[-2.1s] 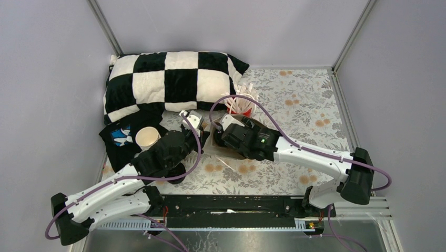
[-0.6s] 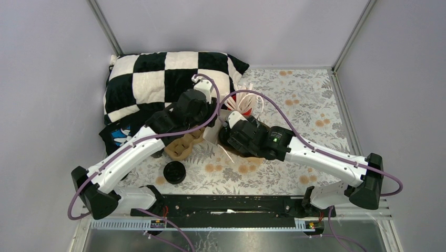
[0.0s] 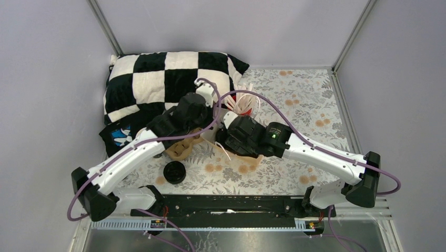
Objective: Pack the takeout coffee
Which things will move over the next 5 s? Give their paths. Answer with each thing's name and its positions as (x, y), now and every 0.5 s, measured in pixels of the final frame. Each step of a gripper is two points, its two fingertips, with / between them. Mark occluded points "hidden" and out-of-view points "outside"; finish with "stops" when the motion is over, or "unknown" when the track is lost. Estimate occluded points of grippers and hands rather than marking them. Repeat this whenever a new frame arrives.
brown paper bag: (236, 139) (238, 140) (240, 143) (239, 139) (239, 139) (238, 140) (236, 142) (238, 144) (242, 148) stops
robot's left gripper: (215, 117)/(215, 117) (216, 121)/(216, 121) (216, 126)/(216, 126) (214, 123)/(214, 123) (214, 122)/(214, 122) (210, 123)/(215, 125) (213, 123)/(213, 123) (211, 132)/(211, 132) (215, 135)/(215, 135) (217, 136)/(217, 136) (218, 138)/(218, 138)
robot's right gripper: (244, 147)/(255, 132) (249, 153)/(254, 136) (250, 153)/(255, 136) (244, 148)/(251, 131) (249, 149)/(257, 133) (245, 152)/(253, 136) (244, 152)/(252, 135) (245, 153)/(247, 135) (247, 162)/(248, 145) (251, 161)/(254, 143) (257, 160)/(262, 143)

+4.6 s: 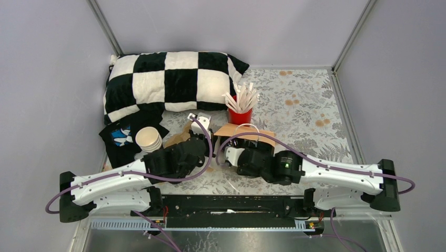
brown paper bag: (244, 149) (245, 149) (246, 148) (247, 147) (247, 146) (247, 146) (247, 145) (246, 144) (243, 149) (240, 156) (238, 157)
black-lidded coffee cup: (229, 145) (229, 145) (228, 144) (228, 144) (228, 143) (227, 143) (228, 143) (229, 146) (228, 152) (226, 159) (222, 162)
robot's left gripper: (217, 136)/(217, 136) (219, 138)/(219, 138) (219, 139)/(219, 139) (219, 138)/(219, 138) (218, 138)/(218, 138) (219, 138)/(219, 138) (215, 140)/(221, 142) (217, 144)/(217, 144) (219, 148)/(219, 148) (213, 151)/(213, 151) (198, 142)/(209, 144)
robot's right gripper: (255, 161)/(258, 144) (257, 158)/(262, 142) (259, 151)/(264, 135) (256, 147)/(261, 131) (252, 147)/(258, 132) (252, 146)/(258, 131) (251, 145)/(257, 130) (250, 146)/(256, 131) (251, 157)/(254, 140) (251, 166)/(252, 149) (249, 166)/(249, 150)

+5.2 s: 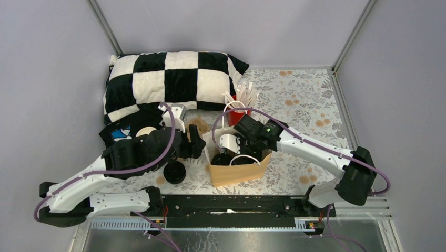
white wrapped straw: (243, 100) (243, 100) (243, 100) (243, 100) (243, 100) hidden hidden (243, 100) (243, 97) (244, 90) (244, 83)
robot's left gripper: (190, 140)/(205, 142) (170, 126)/(187, 126) (165, 126)/(181, 125) (173, 123)/(190, 123) (181, 128)/(195, 127) (185, 129)/(198, 128) (185, 129)/(198, 128) (182, 129)/(196, 127) (183, 129)/(196, 127) (183, 129)/(196, 127) (186, 129)/(200, 128)
robot's right gripper: (249, 167)/(248, 150) (248, 168)/(248, 152) (247, 168)/(247, 152) (244, 169)/(246, 149) (242, 162)/(247, 144) (238, 149)/(248, 129) (233, 90)/(256, 78) (234, 83)/(240, 82) (231, 87)/(237, 85) (232, 84)/(232, 84) (240, 60)/(240, 60)

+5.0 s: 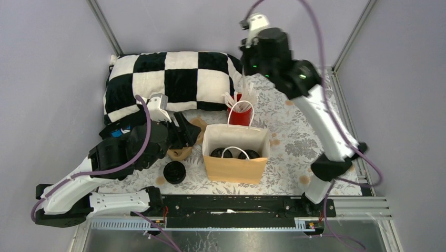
white wrapped straw: (244, 82) (249, 93) (246, 112) (245, 130) (243, 142) (240, 150) (232, 154) stops
robot's left gripper: (186, 129)/(200, 128) (186, 128)/(200, 127) (188, 129)/(202, 126) (188, 129)/(202, 126) (188, 129)/(202, 126) (186, 130)/(199, 127) (185, 130)/(198, 128) (177, 133)/(191, 131) (177, 133)/(191, 131) (178, 133)/(192, 130) (181, 132)/(194, 130)
robot's right gripper: (241, 60)/(241, 60) (257, 96)/(257, 96) (272, 82)/(272, 82) (247, 118)/(247, 118) (235, 136)/(235, 136) (233, 118)/(247, 106) (222, 78)/(236, 73) (228, 97)/(237, 94) (233, 101)/(236, 99) (238, 88)/(238, 88) (257, 71)/(257, 71)

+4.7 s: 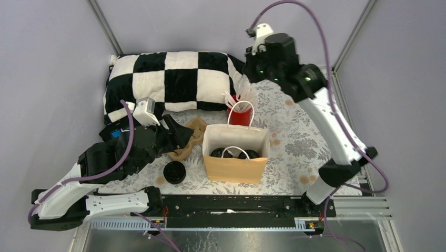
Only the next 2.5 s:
white wrapped straw: (242, 88) (241, 118) (241, 148) (238, 154) (235, 149) (235, 149)
robot's left gripper: (180, 132)/(193, 130) (183, 132)/(197, 130) (186, 133)/(199, 130) (187, 132)/(201, 129) (185, 132)/(198, 129) (166, 100)/(183, 95)
robot's right gripper: (244, 70)/(244, 70) (258, 96)/(258, 96) (243, 132)/(243, 132) (233, 151)/(233, 151) (228, 139)/(243, 123) (292, 89)/(318, 79)

